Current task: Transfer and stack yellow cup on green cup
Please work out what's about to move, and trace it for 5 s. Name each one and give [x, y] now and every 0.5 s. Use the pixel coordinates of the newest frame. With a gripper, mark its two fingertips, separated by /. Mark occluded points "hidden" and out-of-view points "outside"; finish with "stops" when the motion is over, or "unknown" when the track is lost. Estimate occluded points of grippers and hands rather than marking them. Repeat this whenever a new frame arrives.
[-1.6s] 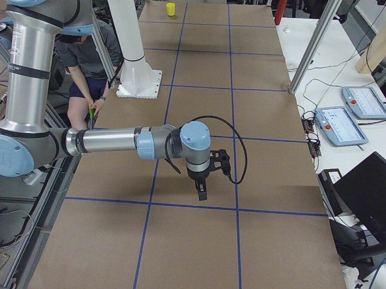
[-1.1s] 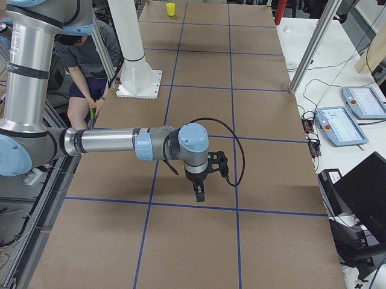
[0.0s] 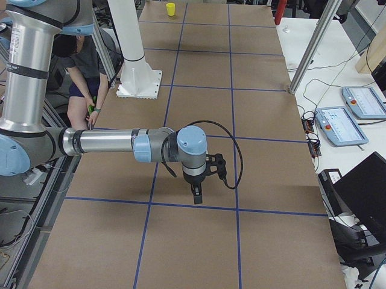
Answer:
robot's left gripper: outside outside outside outside outside outside outside outside outside outside [181, 6]/[185, 4]
robot's right gripper: [194, 180]/[198, 200] [187, 186]/[189, 207] [181, 189]/[181, 211] [179, 190]/[180, 211] [179, 190]/[179, 212] [176, 191]/[177, 213] [175, 192]/[176, 213] [175, 192]/[176, 213] [176, 191]/[176, 213] [177, 190]/[178, 212] [180, 189]/[181, 211]

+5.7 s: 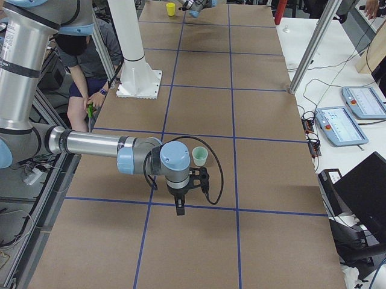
yellow cup: [171, 9] [171, 9] [171, 9] [171, 9] [170, 9] [170, 9] [170, 8] [170, 6] [169, 3] [169, 0] hidden
robot's left gripper: [178, 10]/[182, 7] [174, 11]/[177, 7] [172, 12]/[174, 9] [170, 13]/[172, 9] [168, 12]/[169, 8] [167, 12]/[168, 8] [166, 12]/[167, 9] [166, 12]/[168, 9] [165, 8]/[167, 5] [165, 2]/outside outside

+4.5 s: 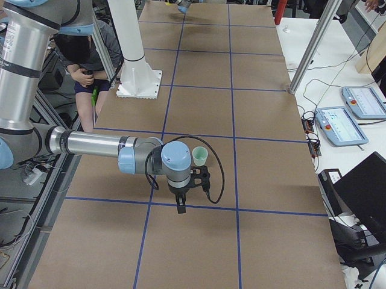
robot's left gripper: [165, 2]/outside outside outside outside outside outside outside outside outside outside outside/[239, 4]
robot's right gripper: [180, 187]/[182, 209] [181, 184]/[183, 205] [184, 181]/[187, 202] [186, 180]/[189, 201] stops

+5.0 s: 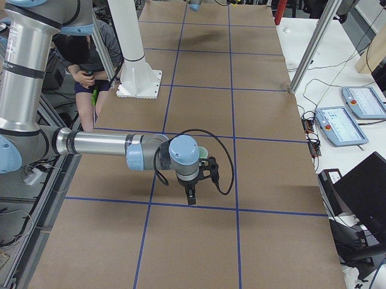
yellow cup: hidden [237, 2] [234, 4] [229, 8] [225, 15] [219, 27] [217, 34] [214, 40] [214, 41] stops
robot's left gripper: outside/[239, 4] [239, 4]/[238, 8] [237, 7]/[233, 10] [233, 11]/[227, 14] [230, 19]/[221, 21] [224, 33]/[214, 34] [218, 45]/[208, 45] [220, 48]/[209, 48] stops
robot's right gripper: [189, 179]/[192, 200] [190, 176]/[193, 197] [191, 174]/[195, 195] [199, 168]/[204, 188] [204, 153]/[210, 173] [221, 125]/[225, 145] [229, 95]/[231, 114] [225, 64]/[225, 81] [215, 49]/[215, 64] [212, 40]/[211, 55] [213, 38]/[212, 52]

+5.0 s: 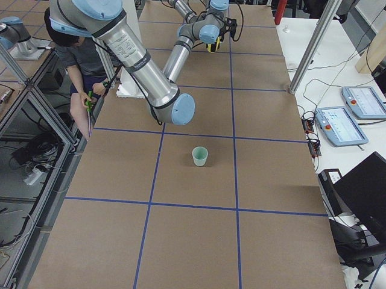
yellow cup: [213, 43] [213, 43] [212, 43] [212, 43] [212, 43] [212, 43] [212, 43] [212, 44] [212, 45] [216, 50] [228, 61]
robot's right gripper: [213, 38]/[212, 52] [214, 38]/[212, 52] [212, 41]/[210, 54] [211, 42]/[210, 54] [211, 46]/[210, 52] [211, 45]/[210, 50] [211, 45]/[210, 49] [211, 48]/[211, 48] [211, 47]/[211, 48] [214, 53]/[214, 53] [226, 62]/[226, 62]

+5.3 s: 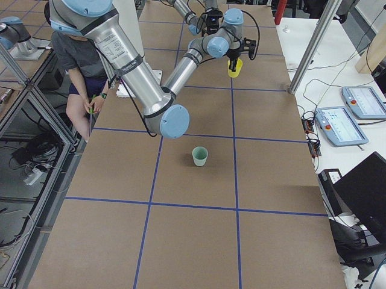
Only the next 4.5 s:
yellow cup: [235, 67] [242, 84] [241, 93] [240, 101] [238, 109] [224, 123] [209, 138] [204, 145] [202, 148] [200, 152]
robot's left gripper: [221, 47]/[207, 48] [233, 42]/[221, 44] [246, 24]/[237, 29] [248, 6]/[240, 12] outside outside outside outside/[217, 1] stops
robot's right gripper: [233, 71]/[233, 72] [241, 88]/[241, 88] [244, 100]/[244, 100] [245, 108]/[245, 108] [240, 112]/[240, 113] [224, 126]/[224, 127] [209, 143]/[209, 144] [201, 148]/[201, 148] [200, 149]/[200, 149] [200, 153]/[200, 154]

